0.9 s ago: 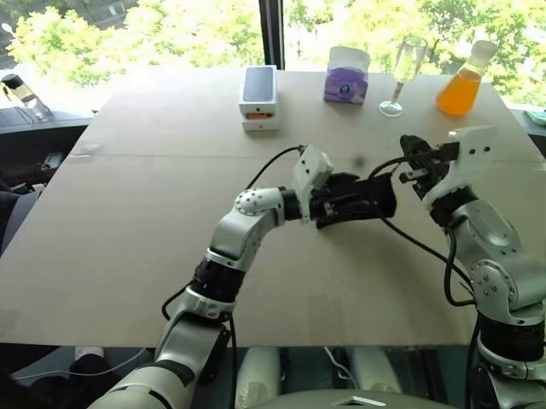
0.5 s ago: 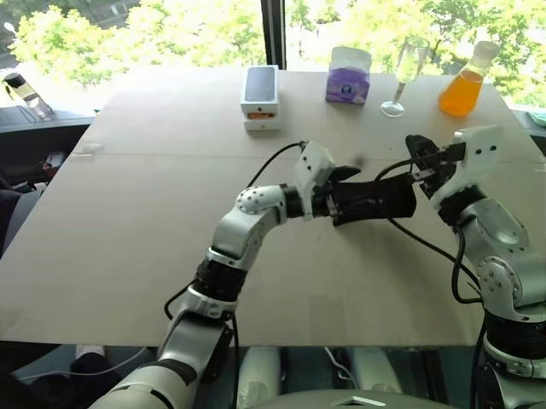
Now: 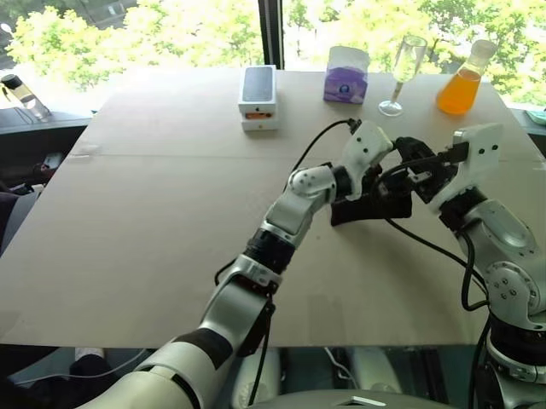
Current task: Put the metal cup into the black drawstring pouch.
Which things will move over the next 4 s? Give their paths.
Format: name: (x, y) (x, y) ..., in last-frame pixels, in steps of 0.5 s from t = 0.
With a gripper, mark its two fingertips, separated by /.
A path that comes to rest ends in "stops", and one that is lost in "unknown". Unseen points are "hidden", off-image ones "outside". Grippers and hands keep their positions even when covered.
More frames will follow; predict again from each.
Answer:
black drawstring pouch: (372, 199) (372, 199) (370, 199) (363, 202) (420, 201) (477, 200) (426, 198) (351, 187) (351, 187)
left gripper: (389, 166)/(404, 182) (408, 168)/(411, 175) (407, 167)/(410, 172) (395, 187)/(398, 192) (371, 185)/(373, 190) (347, 184)/(349, 188) (314, 167)/(316, 170) (277, 156)/(280, 159) (227, 181)/(258, 200)
right gripper: (399, 138)/(396, 142) (401, 139)/(398, 143) (418, 126)/(415, 130) (439, 118)/(436, 122) (463, 103)/(459, 107) (486, 88)/(482, 92) (418, 117)/(414, 122) (323, 170)/(318, 174) (397, 195)/(366, 226)

